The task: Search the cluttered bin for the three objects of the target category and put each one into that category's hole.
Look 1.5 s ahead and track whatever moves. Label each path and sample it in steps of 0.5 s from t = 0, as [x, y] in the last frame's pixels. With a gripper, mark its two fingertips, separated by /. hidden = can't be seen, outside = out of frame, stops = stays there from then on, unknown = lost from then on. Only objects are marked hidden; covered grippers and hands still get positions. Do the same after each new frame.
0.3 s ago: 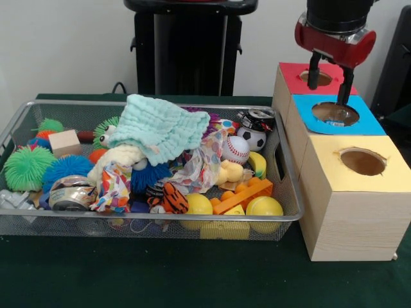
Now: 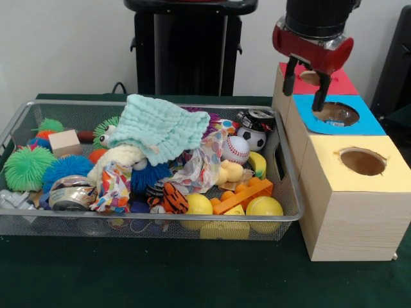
gripper: [309, 106]/[287, 95] [247, 100]/[227, 88] [130, 77]/[130, 77] [84, 64]/[84, 64]

